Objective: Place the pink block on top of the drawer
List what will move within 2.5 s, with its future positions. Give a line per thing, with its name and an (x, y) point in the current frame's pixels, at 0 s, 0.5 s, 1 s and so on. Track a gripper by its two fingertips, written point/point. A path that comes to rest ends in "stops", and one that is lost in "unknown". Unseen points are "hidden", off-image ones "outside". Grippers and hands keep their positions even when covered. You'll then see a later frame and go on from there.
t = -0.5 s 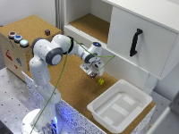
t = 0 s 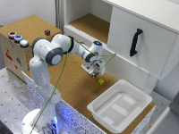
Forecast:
pink block: (94, 76) (87, 65) (78, 54) (68, 47) (58, 41) hidden
gripper: (96, 73)/(93, 71) (90, 62)/(87, 61) (81, 51)/(77, 51) (71, 44)/(68, 45) (60, 39)/(57, 40) (52, 36)/(48, 37)

